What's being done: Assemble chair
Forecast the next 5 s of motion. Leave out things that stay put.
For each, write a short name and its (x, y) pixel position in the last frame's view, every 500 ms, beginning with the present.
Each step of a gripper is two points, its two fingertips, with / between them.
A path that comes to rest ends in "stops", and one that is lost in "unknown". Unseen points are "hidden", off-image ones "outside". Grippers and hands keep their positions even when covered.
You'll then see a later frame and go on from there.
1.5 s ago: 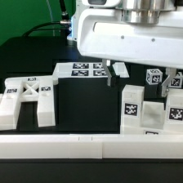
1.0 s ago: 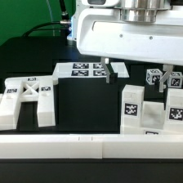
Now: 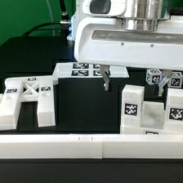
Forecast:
white chair seat with legs: (153, 114) (153, 114) (153, 114) (151, 113) (151, 112) (151, 105) (150, 98) (148, 91) (141, 90) (131, 86) (126, 81)
gripper: (114, 91)/(152, 94) (107, 105)/(144, 108) (105, 113)/(142, 117) (104, 117)/(139, 121) (115, 118)/(128, 120) (119, 115)/(122, 115) (117, 90)/(119, 90) (114, 88)/(116, 88) (108, 83)/(110, 83) (101, 82)/(103, 82) (98, 70)/(100, 70)

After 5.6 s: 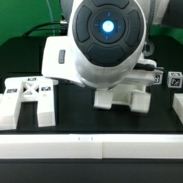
gripper: (97, 77)/(98, 77) (83, 76)/(109, 79) (78, 76)/(110, 79) (66, 76)/(99, 78) (61, 79)/(97, 81) (48, 83)/(84, 83) (39, 86)/(74, 85) (30, 89)/(66, 88) (27, 89)/(62, 88) (26, 88)/(61, 86) (25, 93)/(59, 88)

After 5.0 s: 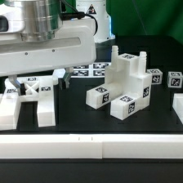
white chair backrest: (28, 99) (28, 99) (28, 99) (28, 99) (28, 99) (29, 99) (28, 88) (28, 77) (27, 71) (29, 67) (42, 51)
gripper: (25, 93)/(59, 88) (26, 96)/(60, 92) (25, 98)/(60, 95) (29, 109)/(63, 106) (30, 112)/(63, 109) (37, 111)/(56, 109) (39, 111)/(54, 109) (38, 96)/(54, 95) (37, 82)/(53, 81) (39, 80)/(55, 78) (57, 53)/(73, 52)

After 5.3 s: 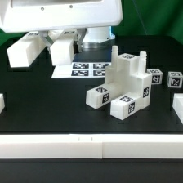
white chair backrest: (50, 41) (67, 35) (91, 29) (111, 27) (124, 27) (131, 29) (137, 33) (137, 36) (138, 37) (137, 40) (135, 42)
gripper: (58, 53)/(74, 52) (67, 46)/(80, 47) (89, 37)/(101, 40) (99, 37)/(111, 40) (115, 37)/(127, 39) (128, 39)/(141, 42) (130, 42)/(143, 45) (131, 45)/(145, 48) (132, 48)/(146, 51) (132, 49)/(145, 52) (130, 52)/(144, 55)

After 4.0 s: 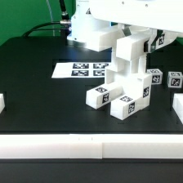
white chair seat with legs: (123, 88) (123, 88) (123, 88) (122, 87) (122, 87) (121, 87) (119, 88) (116, 89) (113, 91) (113, 90) (110, 89)
white chair backrest: (138, 37) (137, 40) (135, 42) (134, 45) (134, 49) (133, 52) (131, 57) (127, 62) (125, 65) (128, 65) (129, 66)
gripper: (132, 48)/(146, 51) (132, 49)/(145, 52) (130, 52)/(144, 55) (130, 55)/(143, 58) (130, 60)/(143, 63) (129, 60)/(143, 64) (128, 69)/(141, 73) (125, 73)/(138, 77) (119, 77)/(133, 81) (111, 76)/(142, 83) (111, 76)/(142, 84)

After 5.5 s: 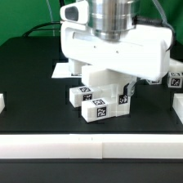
gripper: (98, 82)/(128, 90) (92, 87)/(122, 96) (92, 72)/(124, 79) (101, 50)/(133, 54) (115, 34)/(149, 37) (142, 29)/(176, 31) (156, 29)/outside (158, 34)/outside (154, 39)/(181, 42) (147, 43)/(174, 45) (136, 49)/(162, 52)

